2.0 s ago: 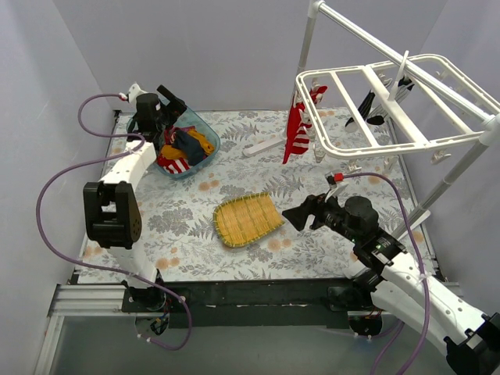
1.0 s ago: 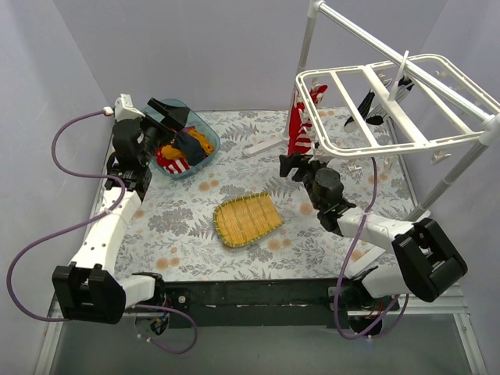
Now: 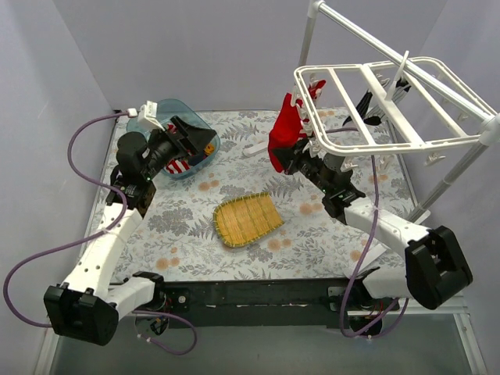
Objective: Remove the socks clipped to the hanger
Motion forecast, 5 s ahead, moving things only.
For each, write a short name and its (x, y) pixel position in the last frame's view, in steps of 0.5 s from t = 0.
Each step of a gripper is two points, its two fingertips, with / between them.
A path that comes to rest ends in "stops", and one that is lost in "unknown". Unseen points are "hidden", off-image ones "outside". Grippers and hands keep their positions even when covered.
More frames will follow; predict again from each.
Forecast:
plain red sock: (284, 134) (284, 158) (284, 170) (286, 177) (287, 179) (287, 180) (287, 182) (287, 184) (287, 184) (288, 190) (291, 208)
red and white striped sock: (306, 116) (309, 131) (300, 133) (306, 139) (299, 138) (298, 138) stops
black striped sock: (373, 106) (368, 109) (360, 107) (357, 105) (355, 105) (353, 105) (351, 105) (349, 104) (349, 103) (351, 103) (353, 102)
robot's left gripper: (198, 137)/(215, 131) (236, 139)/(250, 139) (262, 123)/(271, 123) (286, 123)/(290, 121) (300, 127)/(300, 124) (303, 128)/(300, 127) (305, 130)/(303, 130) (305, 130)/(303, 130) (305, 130)/(303, 130) (305, 129)/(304, 129) (304, 135)/(306, 132)
robot's right gripper: (273, 148)/(273, 148) (267, 183)/(267, 183) (269, 195)/(269, 195) (270, 204)/(270, 204) (271, 206)/(271, 206) (271, 207)/(271, 207) (271, 209)/(271, 209) (271, 211)/(271, 211) (271, 209)/(271, 209) (272, 211)/(272, 211) (275, 214)/(275, 214)

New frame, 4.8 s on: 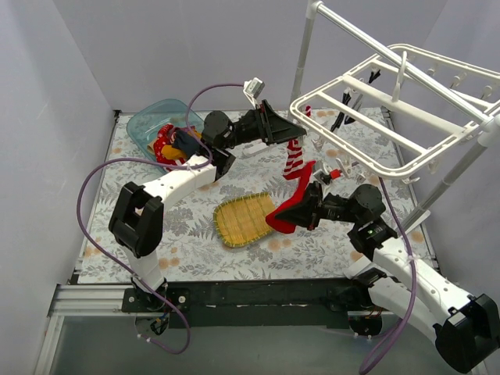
plain red sock: (292, 205) (288, 214) (281, 225) (277, 228) (274, 230) (272, 221) (270, 211) (236, 152) (209, 143) (183, 137) (180, 137)
red and white striped sock: (297, 146) (292, 130) (312, 123) (312, 123) (312, 124) (310, 123) (308, 123) (301, 121) (304, 120) stops
black striped sock: (352, 102) (355, 101) (376, 104) (374, 105) (372, 105) (372, 105) (372, 105) (369, 106) (370, 106) stops
robot's left gripper: (306, 132)/(306, 130) (293, 137)/(300, 137) (270, 185)/(279, 187) (278, 210)/(283, 212) (280, 213)/(284, 215) (279, 213)/(280, 213) (269, 196)/(270, 196) (232, 140)/(233, 139) (178, 118)/(179, 117) (163, 135)/(174, 124) (152, 112)/(168, 95)
robot's right gripper: (275, 213)/(275, 213) (275, 215)/(275, 215) (271, 227)/(271, 227) (265, 238)/(265, 238) (265, 237)/(265, 237) (265, 235)/(265, 234) (266, 226)/(269, 214) (275, 209)/(289, 198) (281, 206)/(297, 198) (283, 208)/(301, 202) (288, 198)/(310, 199)

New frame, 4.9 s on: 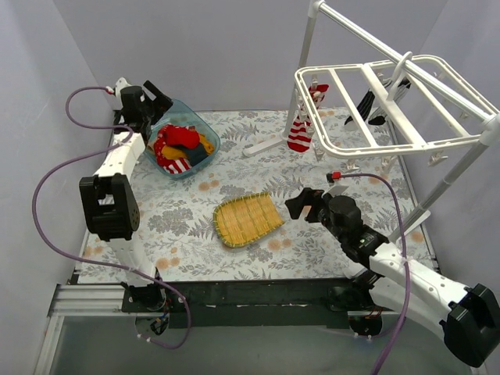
red and white striped sock: (305, 120) (307, 116) (309, 112) (307, 113) (303, 117) (299, 134) (298, 153) (300, 167) (303, 175) (301, 177) (296, 176)
black striped sock: (374, 105) (373, 105) (371, 105) (368, 104) (363, 102) (353, 103) (337, 106) (330, 108) (330, 110) (332, 108) (334, 104)
robot's left gripper: (152, 116)/(168, 99) (191, 107)/(209, 93) (191, 117)/(211, 107) (196, 125)/(216, 116) (208, 131)/(227, 126) (225, 136)/(244, 134) (250, 144)/(267, 143) (262, 136)/(274, 136) (277, 138)/(285, 140) (288, 142)/(295, 143) (287, 139)/(294, 140)
robot's right gripper: (287, 201)/(309, 200) (282, 159)/(307, 163) (283, 130)/(307, 136) (301, 120)/(313, 123) (304, 128)/(304, 128) (285, 157)/(285, 157) (286, 173)/(286, 173) (288, 190)/(288, 190) (289, 203)/(289, 203) (300, 191)/(300, 191) (294, 190)/(294, 190)

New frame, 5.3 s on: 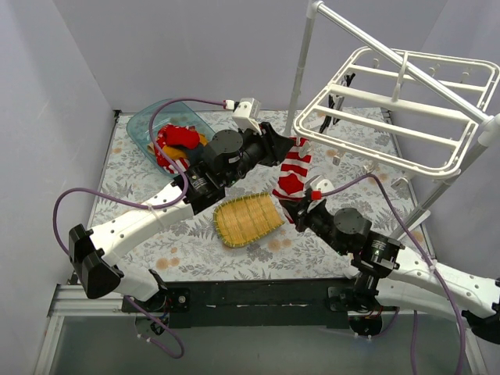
red and white striped sock: (292, 177) (292, 173) (292, 170) (288, 168) (287, 168) (290, 168) (295, 171) (299, 173) (301, 174) (297, 172) (295, 169)
robot's left gripper: (287, 139)/(293, 140) (294, 137)/(302, 139) (292, 135)/(306, 137) (292, 127)/(310, 130) (288, 119)/(305, 120) (293, 119)/(299, 120) (293, 120)/(300, 120) (296, 121)/(302, 122) (294, 121)/(305, 122) (290, 122)/(308, 124) (286, 121)/(308, 123)
robot's right gripper: (283, 199)/(283, 199) (293, 189)/(293, 189) (291, 185)/(291, 185) (288, 182)/(288, 182) (287, 182)/(287, 182) (287, 182)/(287, 182) (297, 189)/(297, 189) (303, 196)/(303, 196) (303, 197)/(303, 197) (298, 196)/(298, 196) (296, 192)/(296, 192)

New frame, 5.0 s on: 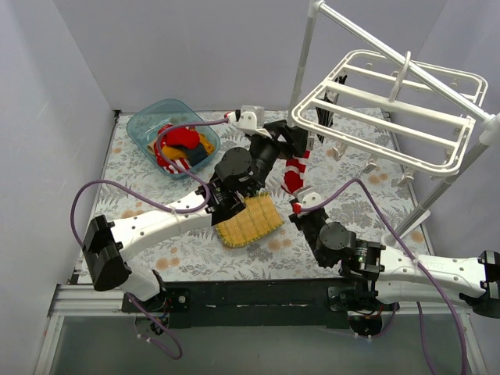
red and white striped sock: (295, 170) (293, 169) (295, 172) (304, 178) (311, 183) (309, 185) (309, 185) (310, 185) (310, 186) (306, 188) (299, 189)
robot's left gripper: (286, 121)/(308, 123) (293, 121)/(310, 122) (284, 126)/(303, 131) (268, 127)/(274, 131) (287, 134)/(286, 135) (303, 132)/(298, 135) (310, 132)/(305, 135) (314, 131)/(310, 133) (313, 130)/(311, 131) (314, 129)/(310, 130) (307, 133)/(303, 134)
robot's right gripper: (296, 192)/(296, 192) (294, 187)/(294, 187) (298, 189)/(298, 189) (301, 198)/(301, 198) (301, 203)/(301, 203) (299, 205)/(299, 205) (299, 205)/(299, 205) (299, 205)/(299, 205) (298, 206)/(298, 206) (291, 209)/(291, 209) (283, 212)/(283, 212)

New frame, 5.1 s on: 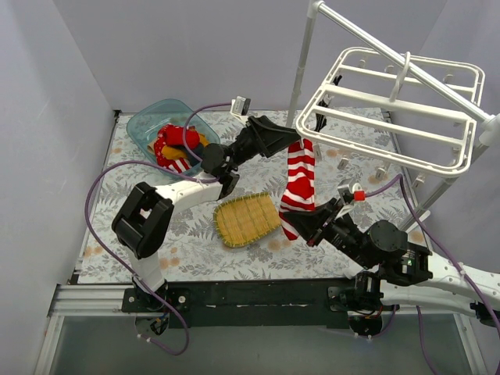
red and white striped sock: (298, 190) (294, 192) (292, 195) (293, 195) (295, 195) (295, 195) (296, 195) (299, 184) (301, 173) (299, 166) (297, 160)
robot's left gripper: (305, 132)/(300, 134) (304, 132)/(299, 134) (301, 129)/(294, 133) (303, 132)/(296, 136) (307, 135)/(303, 137) (306, 141)/(302, 143) (306, 137)/(302, 139) (308, 136)/(307, 136) (308, 127)/(309, 126) stops
robot's right gripper: (283, 212)/(283, 212) (278, 214)/(278, 214) (274, 219)/(274, 219) (272, 220)/(272, 220) (276, 218)/(276, 218) (276, 218)/(276, 218) (278, 217)/(278, 217) (281, 214)/(281, 214) (280, 207)/(298, 196) (282, 181)/(308, 172) (297, 155)/(297, 155)

